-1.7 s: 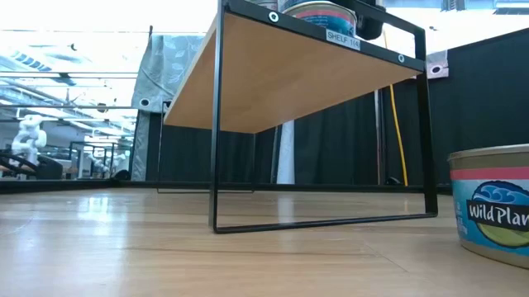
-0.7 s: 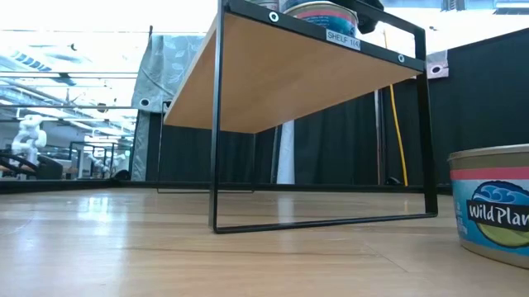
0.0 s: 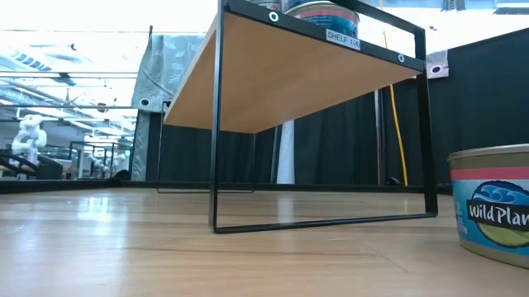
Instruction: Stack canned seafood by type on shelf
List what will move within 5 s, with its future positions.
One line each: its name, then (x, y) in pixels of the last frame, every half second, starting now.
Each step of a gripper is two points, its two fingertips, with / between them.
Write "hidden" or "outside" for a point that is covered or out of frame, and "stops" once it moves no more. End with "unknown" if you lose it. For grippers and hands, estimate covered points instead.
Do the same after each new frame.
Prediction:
blue Wild Planet tuna can: (506, 205) (506, 205) (506, 205) (506, 205) (506, 205) (506, 205) (506, 205) (507, 205) (504, 206) (499, 207) (492, 209)
robot's left gripper: outside outside outside outside outside outside (506, 63)/(510, 62) (499, 109)/(502, 108) (491, 148)/(494, 149) (485, 152)/(488, 152) (475, 128)/(478, 127)

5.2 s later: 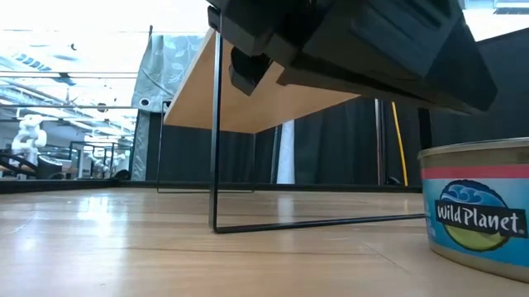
blue Wild Planet tuna can: (489, 210) (490, 210) (497, 165) hidden hidden hidden hidden hidden hidden hidden hidden
robot's left gripper: (475, 99)/(478, 98) (479, 92)/(482, 91) (496, 13)/(500, 11) outside outside outside outside outside outside outside outside

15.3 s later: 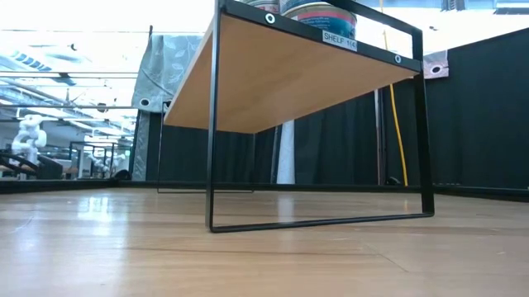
robot's left gripper: outside outside outside outside (122, 33)/(122, 33) (124, 37)/(124, 37) (119, 51)/(119, 51) (112, 54)/(112, 54) (122, 50)/(122, 50) (129, 58)/(129, 58) (135, 74)/(135, 74)
robot's right gripper: outside outside (457, 16)/(457, 16) (477, 44)/(477, 44) (441, 29)/(441, 29) (414, 61)/(414, 61) (411, 92)/(411, 92) (407, 87)/(407, 87) (411, 77)/(411, 77) (415, 67)/(415, 67) (414, 85)/(414, 85)

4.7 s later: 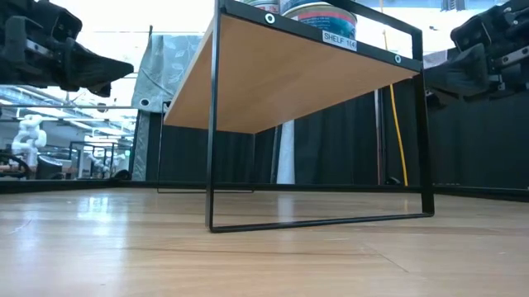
robot's right gripper: (414, 77)/(414, 77) (411, 88)/(411, 88) (415, 92)/(415, 92) (424, 84)/(424, 84) (431, 70)/(431, 70) stops

